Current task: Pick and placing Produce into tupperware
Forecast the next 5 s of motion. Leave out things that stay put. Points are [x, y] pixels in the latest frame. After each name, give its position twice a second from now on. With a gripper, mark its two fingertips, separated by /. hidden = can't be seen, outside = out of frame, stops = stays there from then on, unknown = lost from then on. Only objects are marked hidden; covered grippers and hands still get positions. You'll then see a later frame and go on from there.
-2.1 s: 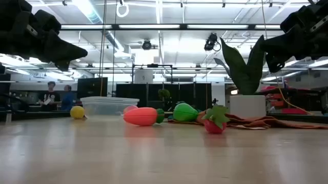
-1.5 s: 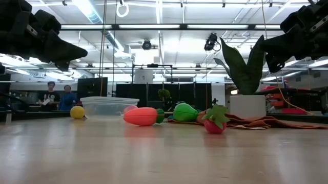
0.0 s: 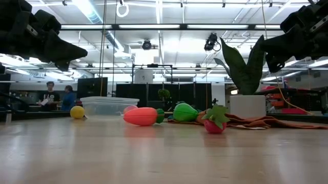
robot's left gripper: [87, 55]/[86, 54] [87, 55]/[86, 54] [87, 54]/[86, 53] [87, 53]/[87, 52] [88, 50]/[87, 49] [88, 43]/[88, 42] [91, 23]/[91, 22] outside [101, 27]/[102, 26] [79, 48]/[81, 47] [80, 49]/[82, 49]
robot's right gripper: [261, 45]/[261, 45] [261, 46]/[261, 46] [261, 46]/[261, 46] [261, 46]/[261, 46] [255, 48]/[255, 48] [267, 28]/[267, 28] outside outside outside outside outside

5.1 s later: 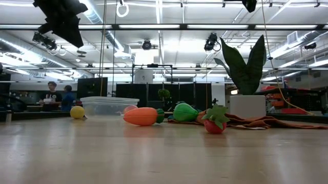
robot's left gripper: [81, 47]/[83, 46] [73, 53]/[78, 52] [83, 77]/[87, 75] [88, 78]/[92, 75] [74, 79]/[76, 77] [62, 98]/[70, 95] [69, 98]/[78, 95] [77, 97]/[85, 94] [71, 98]/[79, 96] [69, 104]/[73, 104] [71, 108]/[73, 108]
robot's right gripper: outside outside [220, 1]/[220, 1] [220, 1]/[220, 1] [215, 5]/[215, 5] [213, 7]/[213, 7] stops

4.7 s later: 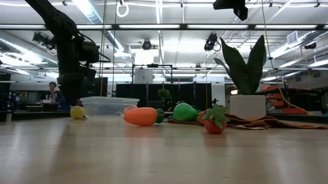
robot's left gripper: [71, 105]/[74, 105] [70, 111]/[72, 112] [72, 111]/[77, 112] [73, 112]/[79, 112] [73, 112]/[79, 112] [74, 112]/[79, 112] [74, 118]/[78, 117] [75, 119]/[79, 119] [78, 118]/[82, 119] stops

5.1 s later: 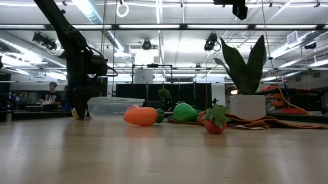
yellow toy lemon: [79, 112] [75, 112] [71, 112] [69, 112] [70, 112] [70, 112] [70, 112] [70, 112] [69, 112] [70, 112] [67, 110]
robot's left gripper: [79, 118]/[82, 119] [72, 108]/[75, 108] [73, 95]/[75, 94] [74, 91]/[77, 91] [70, 98]/[77, 97] [70, 105]/[76, 106] [67, 107]/[77, 107] [65, 113]/[74, 115] [68, 114]/[75, 115] [69, 114]/[74, 114] [65, 112]/[69, 113]

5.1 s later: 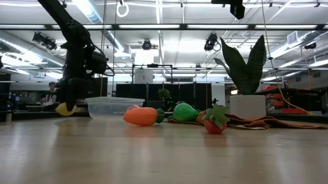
yellow toy lemon: [66, 109] [81, 84] [115, 67] [117, 87] [114, 101] [112, 107] [112, 107] [112, 107] [111, 111] [110, 111] [106, 112]
robot's left gripper: [65, 110]/[69, 110] [81, 83]/[86, 82] [114, 72]/[119, 69] [116, 92]/[120, 91] [111, 104]/[116, 103] [111, 108]/[116, 108] [111, 108]/[116, 107] [111, 108]/[115, 107] [109, 114]/[114, 113] [110, 114]/[116, 113] [120, 87]/[126, 85]

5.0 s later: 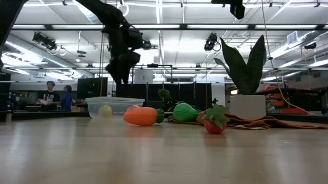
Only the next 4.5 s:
orange toy carrot: [143, 117] [143, 117] [143, 117] [143, 117] [143, 117] [143, 117] [143, 117] [144, 117] [142, 113] [136, 114]
robot's left gripper: [120, 87]/[126, 85] [139, 70]/[143, 64] [141, 67]/[145, 61] [138, 90]/[148, 86] [142, 101]/[160, 95] [139, 112]/[157, 108] [137, 120]/[154, 118] [138, 121]/[151, 120] [139, 120]/[145, 120] [135, 93]/[140, 91]

